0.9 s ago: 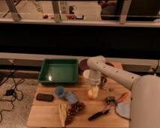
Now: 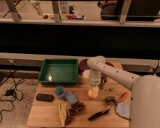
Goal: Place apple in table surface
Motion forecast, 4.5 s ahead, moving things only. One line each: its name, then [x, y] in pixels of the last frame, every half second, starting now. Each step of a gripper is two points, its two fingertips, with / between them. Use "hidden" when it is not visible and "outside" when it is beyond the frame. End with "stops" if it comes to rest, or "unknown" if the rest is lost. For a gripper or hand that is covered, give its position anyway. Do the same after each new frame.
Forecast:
robot's right gripper: [95, 98]/[89, 88] [95, 98]/[88, 87] [95, 98]/[88, 87] [95, 98]/[88, 87] [95, 98]/[88, 87] [95, 98]/[88, 87] [95, 98]/[88, 87] [94, 98]/[88, 85] [94, 97]/[87, 83] [96, 96]/[88, 79]

